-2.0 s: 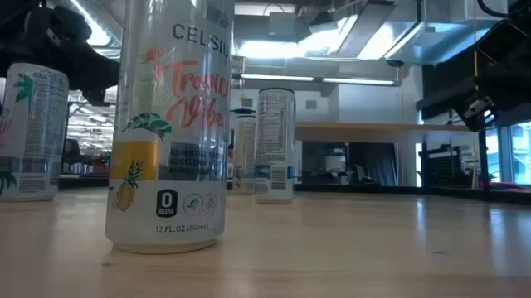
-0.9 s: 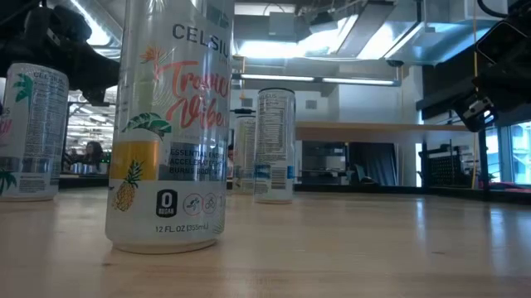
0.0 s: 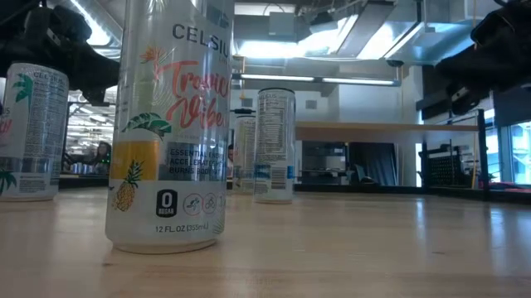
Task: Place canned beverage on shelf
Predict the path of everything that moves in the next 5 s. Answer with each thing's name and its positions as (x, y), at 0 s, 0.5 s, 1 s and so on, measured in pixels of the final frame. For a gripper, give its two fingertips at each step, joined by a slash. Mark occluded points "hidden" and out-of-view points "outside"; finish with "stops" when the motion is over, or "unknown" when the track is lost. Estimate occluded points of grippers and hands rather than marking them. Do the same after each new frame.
robot's left gripper: (139, 76)/(138, 76) (139, 76)/(139, 76) (138, 25)/(138, 24) (166, 15)/(166, 15) (216, 47)/(218, 39) (240, 96)/(244, 88) (245, 130)/(249, 121) (249, 131)/(258, 123) (256, 132)/(264, 123) (260, 133)/(271, 128) (247, 137)/(261, 137)
robot's right gripper: (437, 67)/(436, 69) (418, 54)/(416, 55) (401, 42)/(400, 43) (358, 61)/(358, 62) (336, 72)/(336, 73) (328, 104)/(327, 106) (290, 128)/(295, 127) (282, 129)/(288, 128) (282, 129)/(288, 129) (290, 142)/(296, 139) (295, 140)/(297, 137)

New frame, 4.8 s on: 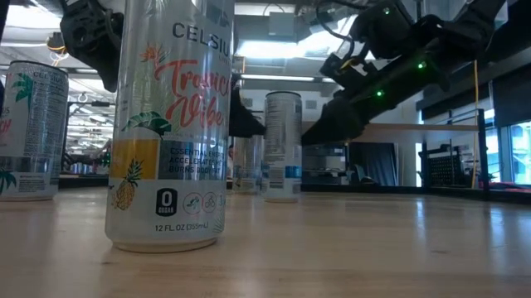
white Celsius can with blue band: (282, 147) (275, 146) (275, 146) (259, 148) (257, 148) (255, 147) (254, 147) (253, 146) (253, 145) (249, 145) (246, 145)
robot's left gripper: (253, 137)/(265, 135) (244, 138)/(255, 137) (260, 119)/(265, 109) (245, 127)/(258, 125) (237, 126)/(246, 127) (231, 139)/(241, 142) (231, 140)/(239, 144) (230, 138)/(239, 143) (234, 134)/(243, 137) (233, 128)/(241, 130) (233, 135)/(238, 136)
robot's right gripper: (297, 141)/(301, 137) (307, 148)/(307, 143) (283, 131)/(291, 127) (281, 138)/(286, 135) (287, 139)/(295, 131) (270, 135)/(279, 132) (265, 130)/(273, 127) (266, 131)/(275, 128) (270, 136)/(279, 132) (267, 141)/(275, 137) (260, 132)/(269, 130)

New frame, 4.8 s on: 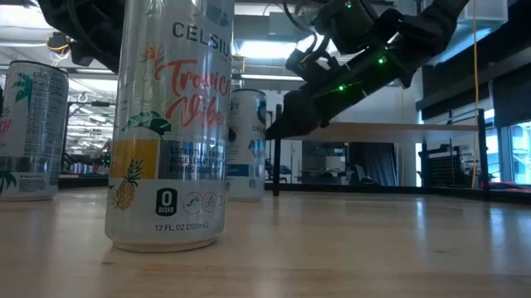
white Celsius can with blue band: (246, 145) (246, 145) (246, 145) (246, 145) (246, 145) (250, 140) (297, 86) (354, 77) (403, 83) (415, 96) (418, 98)
robot's left gripper: (231, 134)/(237, 137) (230, 123)/(234, 123) (217, 125)/(220, 125) stops
robot's right gripper: (263, 135)/(272, 132) (267, 124)/(275, 121) (268, 89)/(271, 92) (250, 82)/(256, 91) (240, 98)/(245, 109) (240, 104)/(246, 108) (283, 37)/(290, 43) (364, 36)/(376, 35) (390, 65)/(405, 64) (403, 81)/(419, 79) (400, 79)/(424, 76)

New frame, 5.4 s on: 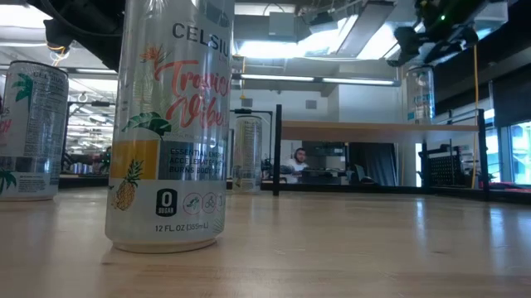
white Celsius can with blue band: hidden hidden hidden hidden hidden hidden hidden hidden (445, 126) (428, 138) (425, 140)
robot's left gripper: (217, 122)/(220, 123) (218, 121)/(220, 122) (221, 114)/(215, 107) (214, 77)/(198, 62) (204, 70)/(181, 53) (195, 64)/(166, 44) (199, 67)/(173, 48) (200, 66)/(173, 47) (198, 70)/(171, 51) stops
robot's right gripper: (398, 63)/(421, 62) (386, 23)/(391, 41) outside/(444, 22) outside outside outside outside outside (439, 79)/(431, 90) (431, 81)/(420, 95) (433, 62)/(421, 81)

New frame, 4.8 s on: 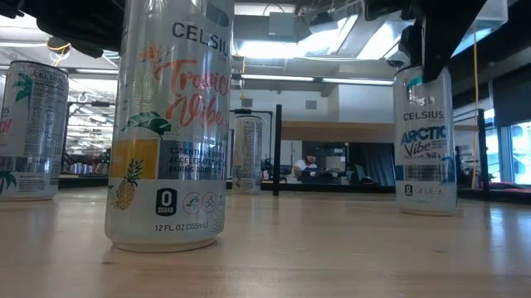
white Celsius can with blue band: (425, 140) (425, 140) (425, 140) (425, 140) (424, 140) (418, 141) (424, 108) (430, 76) (440, 48) (455, 50) (462, 53)
robot's left gripper: (197, 70)/(170, 51) (196, 72)/(169, 54) (196, 73)/(170, 55) (201, 72)/(177, 54) (201, 72)/(177, 54) (201, 72)/(177, 54) (201, 72)/(178, 54) (202, 72)/(179, 55) (187, 75)/(162, 51) (215, 56)/(199, 29) (226, 52)/(207, 27)
robot's right gripper: (430, 80)/(418, 95) (435, 5)/(423, 31) (508, 53)/(491, 67) (475, 145)/(462, 140) (425, 107)/(426, 108) (405, 122)/(415, 128) (386, 118)/(398, 121) (398, 52)/(405, 56) (423, 32)/(431, 38) (444, 36)/(450, 42) (448, 36)/(455, 41)

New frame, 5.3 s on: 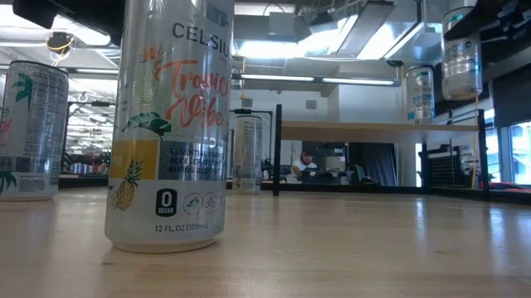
white Celsius can with blue band: (461, 54) (445, 48) (438, 60) (431, 71) (429, 81) (430, 88) (432, 89) (435, 89) stops
robot's left gripper: (226, 53)/(205, 31) (226, 52)/(205, 32) (228, 57)/(208, 39) (227, 60)/(206, 42) (226, 60)/(206, 42) (226, 60)/(206, 42) (226, 60)/(206, 41) (226, 60)/(206, 41) (227, 61)/(208, 42) (238, 52)/(227, 36) (233, 59)/(220, 42)
robot's right gripper: (445, 36)/(451, 42) (430, 32)/(435, 39) (402, 54)/(412, 56) (413, 63)/(421, 65) (412, 68)/(417, 71) (411, 81)/(418, 82) (416, 77)/(428, 77) (416, 55)/(431, 60) (409, 26)/(415, 43) (379, 26)/(382, 44) (354, 12)/(349, 35)

